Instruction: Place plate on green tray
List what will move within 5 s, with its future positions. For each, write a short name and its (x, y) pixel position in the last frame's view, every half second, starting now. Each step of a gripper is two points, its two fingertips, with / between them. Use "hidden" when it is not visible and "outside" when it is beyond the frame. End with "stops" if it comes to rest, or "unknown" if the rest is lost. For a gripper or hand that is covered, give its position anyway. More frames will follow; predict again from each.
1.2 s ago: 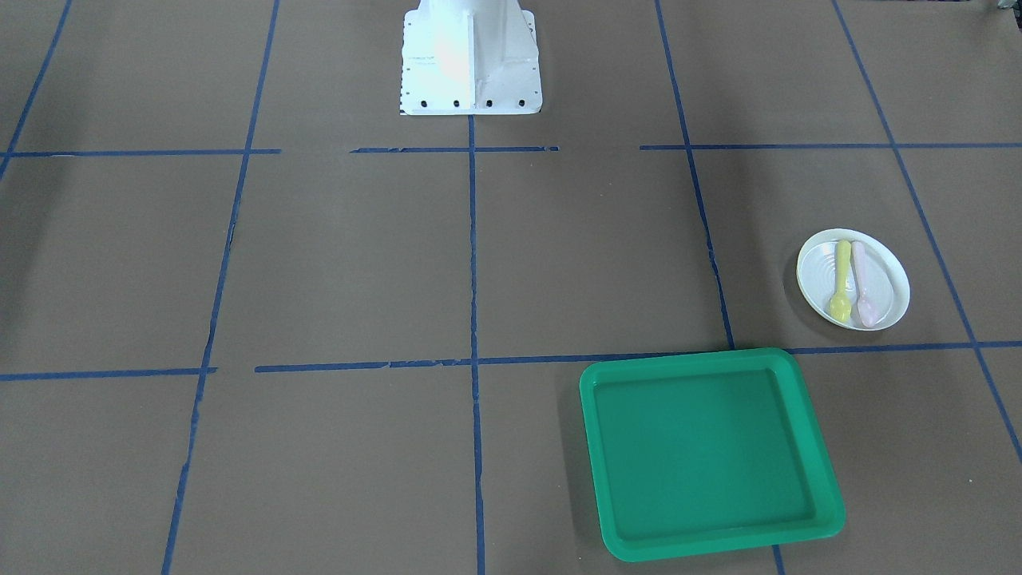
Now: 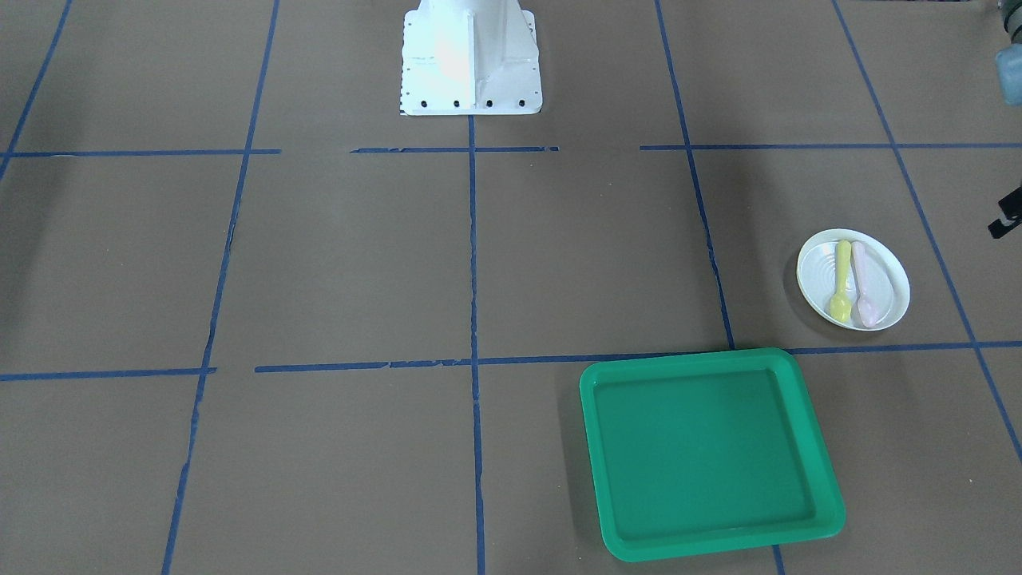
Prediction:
white plate: (853, 280) (853, 280) (853, 280) (853, 280) (852, 279) (849, 278) (846, 276) (850, 252) (841, 275) (794, 359) (761, 402)
yellow spoon: (842, 283) (842, 283) (842, 283) (842, 283) (841, 282) (838, 281) (835, 280) (839, 256) (832, 281) (786, 365) (754, 408)
pink spoon: (864, 286) (864, 286) (864, 286) (864, 286) (863, 286) (860, 284) (858, 283) (862, 261) (855, 285) (809, 366) (776, 407)
robot's left gripper: outside/(997, 235) (962, 266)/(914, 262) (936, 284)/(888, 281) (925, 288)/(880, 285) (918, 287)/(876, 285) (898, 288)/(887, 287) (883, 271)/(882, 270) (889, 246)/(888, 245) (894, 268)/(893, 268) (843, 342)/(841, 342) (781, 394)/(780, 394)

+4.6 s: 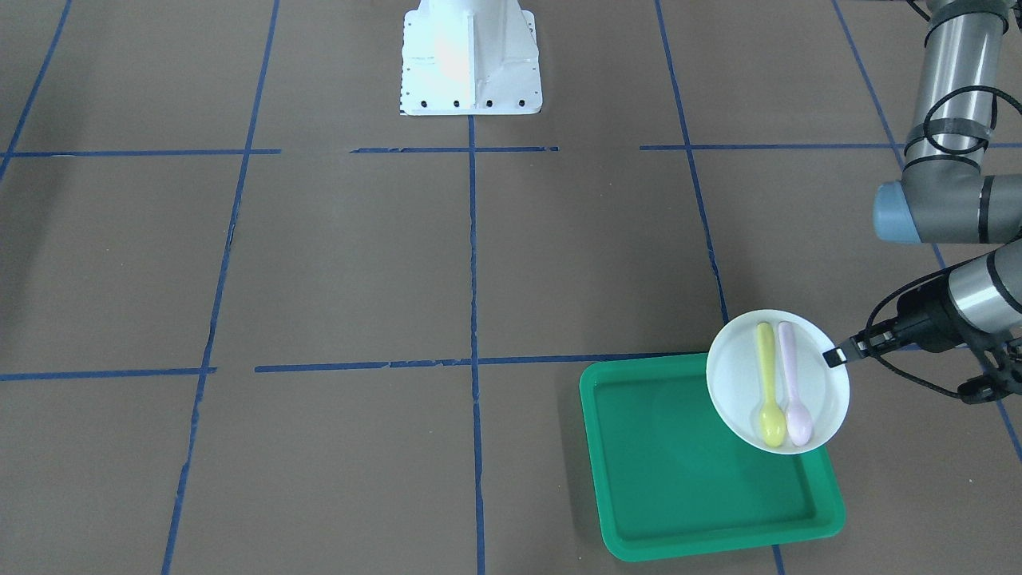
white plate: (778, 382) (755, 409) (732, 436) (716, 453) (710, 455) stops
yellow spoon: (770, 388) (748, 416) (727, 443) (709, 460) (696, 459) stops
pink spoon: (792, 388) (771, 413) (749, 438) (731, 455) (720, 460) stops
robot's left gripper: (828, 360)/(827, 360) (769, 402)/(767, 403) (754, 417)/(752, 418) (756, 408)/(740, 421) (771, 388)/(740, 409) (816, 333)/(775, 341) (929, 310)/(861, 303) outside/(1002, 278) outside outside outside

